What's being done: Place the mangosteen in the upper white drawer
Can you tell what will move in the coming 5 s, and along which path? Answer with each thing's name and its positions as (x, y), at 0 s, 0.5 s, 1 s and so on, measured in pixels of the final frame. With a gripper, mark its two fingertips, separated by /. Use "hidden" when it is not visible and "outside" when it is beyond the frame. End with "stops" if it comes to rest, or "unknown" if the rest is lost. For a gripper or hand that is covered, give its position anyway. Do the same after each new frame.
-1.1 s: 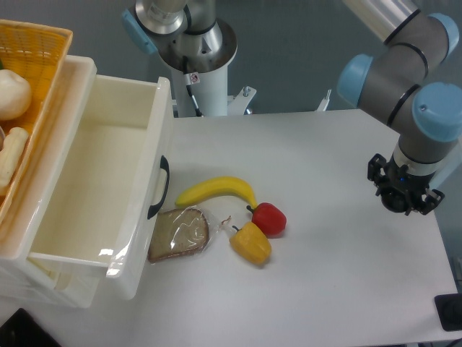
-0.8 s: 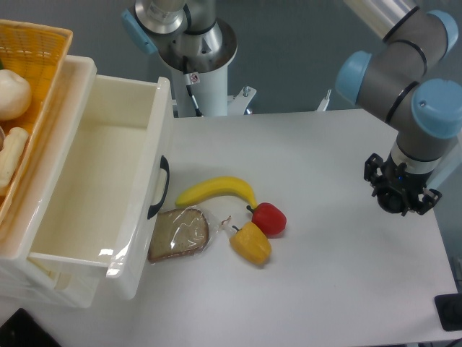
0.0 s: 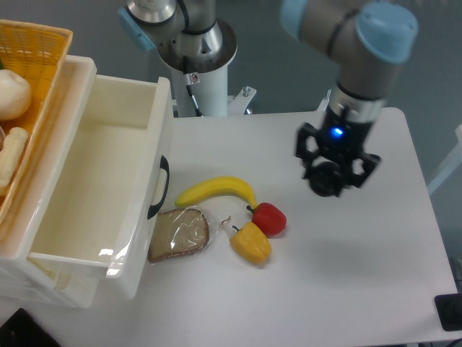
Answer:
dark round mangosteen: (326, 179) (243, 157) (162, 135) (117, 139) (100, 154) (97, 164) (106, 191) (92, 223) (87, 238) (84, 246) (84, 246)
gripper: (323, 185)/(323, 185) (242, 164)/(242, 164) (155, 139)/(153, 139) (106, 141)/(103, 138) (95, 162)/(92, 158) (97, 174)/(88, 162) (104, 186)/(85, 155) (106, 188)/(81, 151) (163, 194)/(126, 162) (267, 203)/(222, 180) (302, 219)/(259, 199)

